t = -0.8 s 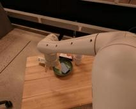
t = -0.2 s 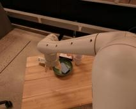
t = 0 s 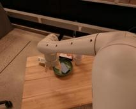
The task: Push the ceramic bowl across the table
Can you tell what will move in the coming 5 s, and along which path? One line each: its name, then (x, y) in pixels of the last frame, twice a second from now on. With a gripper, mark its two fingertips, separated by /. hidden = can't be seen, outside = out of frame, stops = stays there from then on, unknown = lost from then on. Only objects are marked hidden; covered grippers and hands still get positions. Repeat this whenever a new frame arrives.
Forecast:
robot's right gripper: (47, 72)/(60, 70) (47, 72)/(60, 70) (47, 72)/(60, 70) (48, 71)/(61, 69) (56, 59)/(69, 58) (59, 59)/(66, 58) (63, 57)/(64, 57) (64, 57)/(65, 57) (64, 58)/(65, 58) (67, 60)/(68, 60) (69, 62)/(70, 62)

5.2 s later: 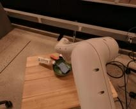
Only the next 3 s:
green ceramic bowl: (63, 67) (63, 67) (62, 67) (56, 68) (52, 68) stops
gray brush with orange handle: (61, 65) (61, 65) (61, 65) (56, 65) (53, 66) stops
white bottle: (46, 61) (46, 61) (46, 61) (41, 61) (38, 60) stops
robot's right gripper: (70, 63)/(71, 63) (76, 65)/(76, 65) (74, 65)/(74, 64) (68, 64)/(68, 64) (63, 64)/(64, 64) (60, 65)/(67, 63) (58, 65)/(69, 62)

